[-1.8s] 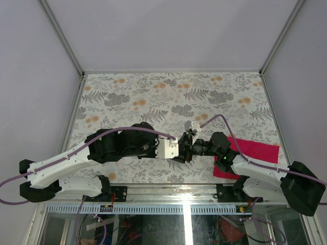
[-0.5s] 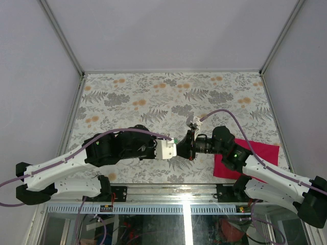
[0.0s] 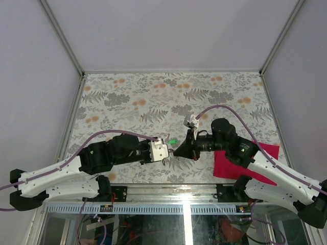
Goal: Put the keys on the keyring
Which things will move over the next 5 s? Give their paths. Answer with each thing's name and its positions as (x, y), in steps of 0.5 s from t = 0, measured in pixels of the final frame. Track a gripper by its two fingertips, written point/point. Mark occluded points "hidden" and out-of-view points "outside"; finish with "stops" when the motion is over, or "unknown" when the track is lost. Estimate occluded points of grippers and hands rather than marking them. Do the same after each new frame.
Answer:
large keyring with keys: (167, 156) (169, 157) (171, 158) (173, 157) (175, 151) (171, 140) (171, 138) (169, 139) (167, 137) (172, 135) (173, 136)
robot's left gripper: (163, 146)/(164, 153) (168, 147)/(169, 154) (173, 149)/(173, 155) (174, 152)/(174, 154) (173, 143)/(174, 145) (170, 132)/(171, 133) (170, 131)/(170, 132) (170, 131)/(171, 132) (167, 128)/(172, 134) (161, 127)/(168, 138) (166, 125)/(171, 134)
robot's right gripper: (174, 153)/(174, 153) (177, 155)/(177, 155) (177, 157)/(177, 157) (177, 157)/(177, 157) (180, 144)/(184, 135) (177, 134)/(182, 129) (175, 134)/(178, 130) (173, 131)/(173, 131) (173, 130)/(173, 130) (174, 126)/(174, 126) (174, 129)/(174, 129)

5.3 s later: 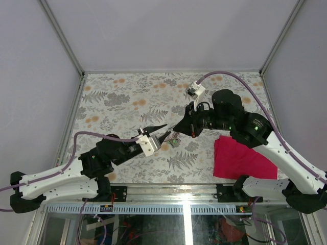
large keyring with keys: (173, 137) (172, 137) (170, 137) (162, 138) (152, 143) (147, 142) stops
robot's left gripper: (168, 126)/(171, 132) (174, 129)/(175, 132) (173, 130)/(174, 132) (163, 131)/(164, 133) (153, 129)/(154, 131) (148, 132)/(149, 133) stops
robot's right gripper: (174, 128)/(174, 128) (174, 129)/(174, 129) (174, 128)/(178, 124) (188, 130)/(195, 127) (178, 146)/(185, 143) (165, 144)/(171, 142) (163, 141)/(169, 139) (162, 143)/(167, 141) (164, 144)/(169, 141) (166, 144)/(168, 143) (167, 143)/(167, 143)

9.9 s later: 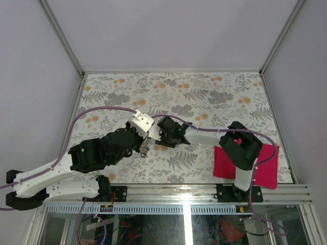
robot's right gripper: (168, 144)/(169, 139) (167, 141)/(168, 140) (168, 140)/(168, 140) (172, 138)/(172, 138) (185, 148)/(185, 148) (181, 151)/(183, 149) (180, 152)/(184, 149) (177, 152)/(181, 149) (179, 153)/(182, 151) (180, 152)/(181, 151) (181, 149)/(181, 149)

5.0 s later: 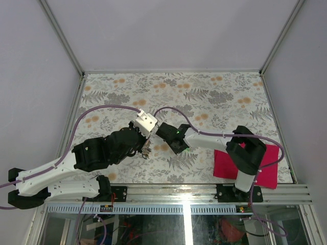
large keyring with keys: (146, 145) (149, 147) (153, 149) (159, 151) (162, 152) (165, 152) (166, 153) (166, 154) stops
key with green tag: (186, 149) (181, 145) (183, 140) (186, 140) (185, 142) (182, 142) (178, 143) (177, 146) (177, 150) stops
robot's left gripper: (148, 132)/(149, 133) (150, 133)/(152, 134) (158, 134)/(159, 135) (166, 138)/(167, 140) (170, 139)/(170, 141) (171, 143)/(171, 145) (172, 146)/(172, 148) (173, 147)/(173, 149) (173, 147)/(173, 149) (173, 148)/(173, 150) (172, 150)/(172, 152)
robot's right gripper: (181, 149)/(181, 149) (187, 143)/(187, 143) (187, 135)/(187, 135) (188, 134)/(188, 134) (186, 135)/(186, 135) (183, 136)/(183, 136) (179, 137)/(179, 137) (176, 141)/(176, 141) (176, 145)/(176, 145) stops

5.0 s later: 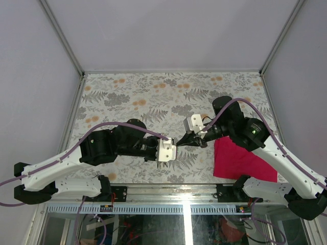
key with green tag: (177, 151) hidden hidden hidden hidden hidden hidden (174, 155) (170, 149) (173, 152) (174, 154)
robot's left gripper: (172, 150)/(172, 152) (173, 151)/(173, 153) (174, 151)/(173, 153) (173, 152)/(173, 154) (173, 152)/(173, 154) (173, 152)/(173, 155) (173, 152)/(173, 154) (172, 147)/(172, 150) (168, 143)/(169, 145) (169, 146)/(170, 148) (170, 148)/(170, 150)
robot's right gripper: (177, 144)/(177, 144) (176, 144)/(176, 144) (177, 147)/(177, 147) (177, 149)/(177, 149) (177, 152)/(177, 152) (178, 153)/(178, 153) (181, 154)/(181, 154) (182, 159)/(180, 153) (182, 151)/(182, 141) (176, 147)/(177, 138) (173, 151)/(173, 141)

